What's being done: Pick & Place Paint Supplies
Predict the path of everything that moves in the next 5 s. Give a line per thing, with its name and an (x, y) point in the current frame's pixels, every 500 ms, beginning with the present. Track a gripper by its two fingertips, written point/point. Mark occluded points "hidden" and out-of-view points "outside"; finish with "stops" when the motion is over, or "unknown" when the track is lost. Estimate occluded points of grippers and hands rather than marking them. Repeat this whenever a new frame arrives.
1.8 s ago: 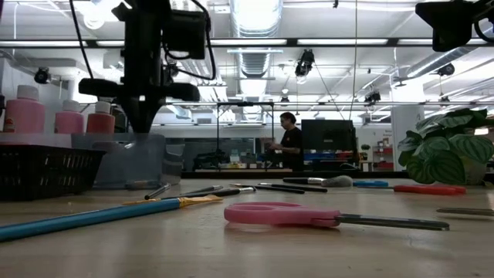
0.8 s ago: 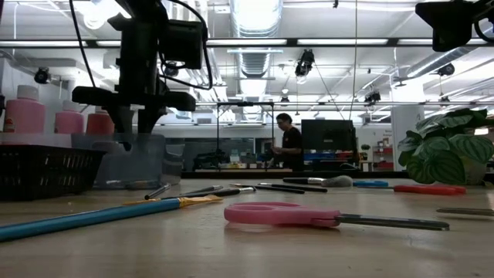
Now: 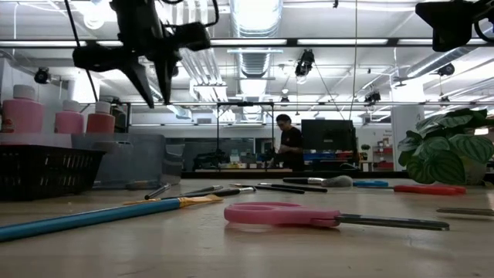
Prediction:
robot's left gripper: (153, 106)/(167, 103) (149, 109)/(166, 104) (139, 145)/(158, 142) (142, 166)/(161, 163) (141, 179)/(159, 176) (139, 194)/(157, 190) (139, 194)/(156, 191) (139, 194)/(154, 193) (134, 195)/(146, 196) (136, 196)/(138, 196) (137, 196)/(138, 196)

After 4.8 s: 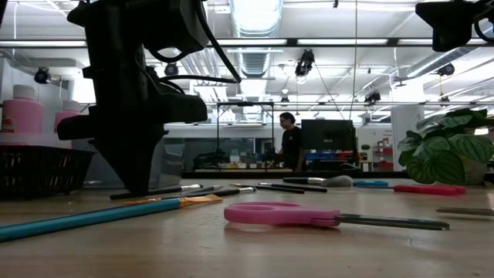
black brush with silver ferrule: (157, 192) (157, 192) (170, 178) (162, 133) (155, 108) (151, 112) (134, 143) (131, 153) (125, 182) stops
robot's left gripper: (137, 196)/(137, 196) (140, 194)/(140, 194) (156, 176)/(156, 176) (165, 125)/(165, 125) (138, 103)/(139, 103) (143, 109)/(143, 109) (134, 141)/(135, 141) (131, 159)/(132, 159) (129, 158)/(136, 160) (132, 146)/(139, 148) (145, 105)/(152, 104)

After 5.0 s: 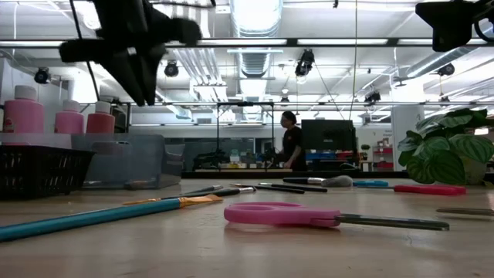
blue paintbrush with gold ferrule: (108, 215) (108, 215) (108, 215) (108, 215) (108, 215) (108, 214) (108, 209) (108, 209) (107, 209) (101, 209) (75, 206)
robot's left gripper: (145, 105)/(152, 104) (113, 83)/(134, 71) (77, 128)/(96, 118) (100, 176)/(121, 167) (114, 195)/(129, 194) (102, 215)/(117, 219) (103, 216)/(106, 217) (104, 217)/(105, 217) (109, 204)/(109, 204) (110, 202)/(110, 202) (44, 212)/(44, 212)

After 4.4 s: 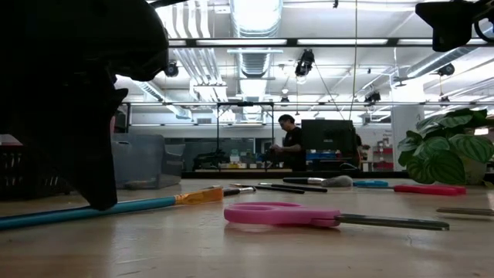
blue paintbrush with gold ferrule: (106, 209) (80, 207) (55, 204) (36, 202) (42, 202) (45, 202) stops
long black makeup brush: (215, 194) (219, 195) (223, 196) (228, 197) (233, 200) stops
robot's left gripper: (111, 202)/(111, 202) (68, 211)/(69, 211) outside outside/(0, 203) (4, 197)/(15, 200) (12, 183)/(27, 187) (67, 172)/(80, 175) (73, 190)/(86, 193) (71, 193)/(83, 196) (69, 210)/(82, 212) (75, 211)/(79, 212)

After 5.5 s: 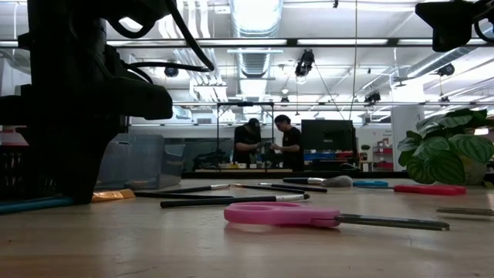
blue paintbrush with gold ferrule: (49, 202) (49, 198) (60, 171) (111, 106) (135, 90) (131, 117) (119, 140) (119, 147) (123, 149) (122, 170) (122, 175)
robot's left gripper: (74, 212)/(77, 212) (78, 196)/(81, 197) (96, 169)/(98, 169) (147, 99)/(150, 98) (151, 86)/(153, 86) (145, 112)/(147, 112) (131, 150)/(133, 150) (133, 154)/(135, 154) (135, 155)/(138, 155) (134, 155)/(143, 154) (141, 153)/(150, 152)

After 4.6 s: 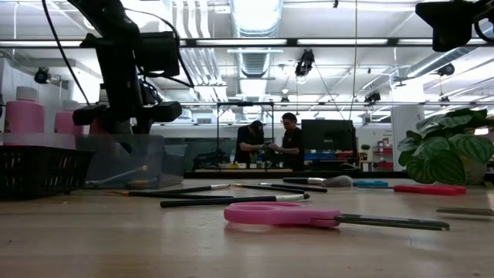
small black brush with silver ferrule: (110, 183) (110, 183) (110, 183) (110, 183) (110, 183) (112, 183) (120, 182) stops
thin black paintbrush with gold ferrule: (170, 195) (170, 195) (170, 195) (170, 195) (170, 195) (170, 195) (170, 195) (170, 195) (170, 195) (176, 194) (184, 192)
slim dark makeup brush: (193, 189) (193, 189) (193, 189) (193, 189) (193, 189) (193, 189) (193, 189) (193, 189) (193, 189) (198, 189) (205, 188)
clear plastic bin: (120, 161) (120, 161) (120, 161) (120, 161) (120, 161) (121, 161) (129, 162) stops
robot's left gripper: (135, 155)/(144, 154) (146, 149)/(155, 148) (164, 122)/(170, 119) (161, 97)/(157, 94) (140, 142)/(132, 142) (140, 168)/(132, 168) (148, 178)/(141, 180) (150, 162)/(142, 163) (151, 152)/(142, 152) (161, 195)/(153, 200) (183, 173)/(178, 178)

